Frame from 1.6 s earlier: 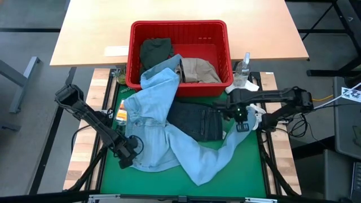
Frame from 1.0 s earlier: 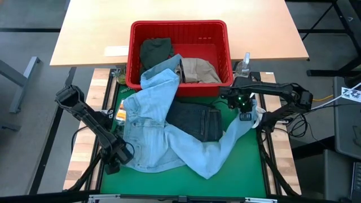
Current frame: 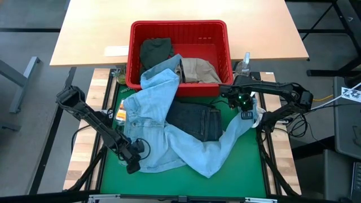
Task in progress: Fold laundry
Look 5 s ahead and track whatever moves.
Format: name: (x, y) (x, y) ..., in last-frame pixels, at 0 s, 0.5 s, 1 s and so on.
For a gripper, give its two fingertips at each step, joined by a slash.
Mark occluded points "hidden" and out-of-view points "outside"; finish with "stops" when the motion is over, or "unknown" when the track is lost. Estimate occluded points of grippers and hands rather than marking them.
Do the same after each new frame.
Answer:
light blue jeans: (168, 130) (166, 132) (164, 133) (161, 135) stops
left gripper: (129, 161)/(139, 155) (126, 160)/(132, 156) (122, 158)/(124, 157) (112, 161)/(114, 160) (109, 160)/(117, 160) (133, 155)/(147, 145) (153, 145)/(164, 133) (172, 136)/(182, 120) (192, 126)/(199, 107) (210, 120)/(216, 109) (214, 118)/(219, 109)
right gripper: (249, 107)/(252, 106) (249, 107)/(252, 106) (249, 107)/(252, 106) (249, 108)/(252, 107) (248, 108)/(251, 108) (248, 109)/(251, 108) (243, 109)/(246, 109) (238, 109)/(241, 109) (233, 109)/(236, 109) (227, 109)/(230, 109) (226, 109)/(229, 109)

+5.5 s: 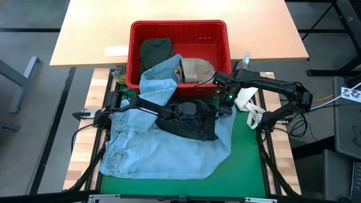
left gripper: (217, 116)/(219, 112) (216, 117)/(218, 114) (210, 129)/(212, 127) (205, 136)/(206, 134) (204, 137)/(206, 135) (204, 137)/(206, 135) (204, 137)/(206, 135) (207, 130)/(208, 120) (210, 120)/(205, 95) (206, 123)/(206, 96) (196, 129)/(209, 101)
right gripper: (226, 109)/(228, 109) (225, 109)/(229, 109) (221, 109)/(231, 108) (222, 108)/(233, 106) (219, 109)/(229, 108) (220, 109)/(225, 109) (225, 110)/(228, 109) (237, 117)/(239, 116) (248, 126)/(250, 123) (241, 143)/(243, 140) (226, 160)/(227, 157)

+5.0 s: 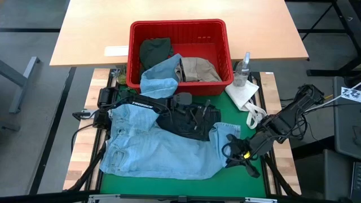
light blue jeans: (160, 136) (157, 136) (155, 136) (152, 135) stops
left gripper: (196, 129)/(209, 101) (191, 131)/(202, 107) (186, 134)/(194, 112) (182, 137)/(187, 117) (178, 139)/(183, 119) (173, 140)/(178, 119) (169, 139)/(171, 117) (174, 141)/(182, 125) (177, 141)/(186, 129) (184, 143)/(191, 137) (186, 142)/(189, 140)
right gripper: (226, 160)/(227, 157) (213, 161)/(215, 160) (201, 163)/(203, 163) (189, 164)/(191, 165) (185, 161)/(188, 164) (185, 161)/(189, 166) (188, 166)/(197, 173) (201, 150)/(207, 159) (205, 148)/(209, 159) (202, 148)/(206, 161) (199, 149)/(202, 161)

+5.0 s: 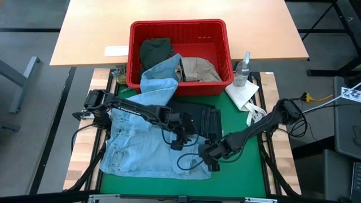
left gripper: (186, 142)/(189, 140) (180, 141)/(183, 139) (174, 141)/(177, 139) (164, 140)/(167, 139) (157, 140)/(160, 139) (155, 140)/(158, 139) (158, 140)/(161, 138) (159, 139)/(162, 138) (157, 138)/(160, 136) (153, 135)/(155, 133) (150, 137)/(153, 135)
right gripper: (199, 149)/(202, 161) (199, 155)/(202, 167) (199, 160)/(201, 173) (198, 166)/(200, 178) (197, 169)/(199, 180) (200, 169)/(202, 179) (202, 170)/(204, 176) (204, 172)/(205, 175) (207, 172)/(208, 175) (209, 172)/(210, 175) (211, 172)/(212, 177)

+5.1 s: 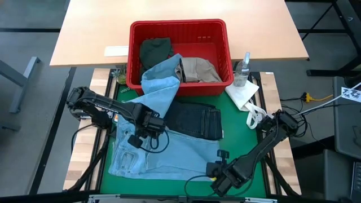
left gripper: (150, 138)/(153, 136) (151, 134)/(154, 133) (152, 133)/(155, 131) (153, 134)/(157, 131) (153, 134)/(157, 131) (148, 136)/(156, 131) (141, 156)/(152, 147) (142, 162)/(153, 153) (143, 168)/(153, 159) (147, 166)/(155, 159) (152, 167)/(156, 163)
right gripper: (211, 172)/(213, 178) (204, 163)/(206, 171) (196, 157)/(199, 165) (196, 157)/(199, 165) (197, 157)/(199, 165) (205, 156)/(207, 164) (210, 157)/(212, 165) stops

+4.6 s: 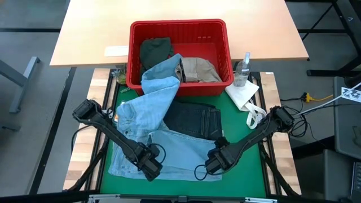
left gripper: (148, 165)/(156, 158) (153, 167)/(156, 165) (149, 169)/(152, 167) (145, 172)/(147, 170) (140, 174)/(143, 173) (141, 174)/(145, 171) (140, 173)/(148, 169) (142, 167)/(152, 160) (148, 153)/(158, 145) (150, 144)/(160, 135) (151, 137)/(160, 128)
right gripper: (211, 157)/(213, 165) (210, 156)/(213, 164) (209, 153)/(212, 161) (209, 150)/(210, 158) (208, 147)/(209, 155) (209, 147)/(211, 155) (213, 152)/(215, 162) (215, 162)/(219, 173) (216, 163)/(220, 173) (217, 164)/(222, 174) (218, 166)/(223, 175)

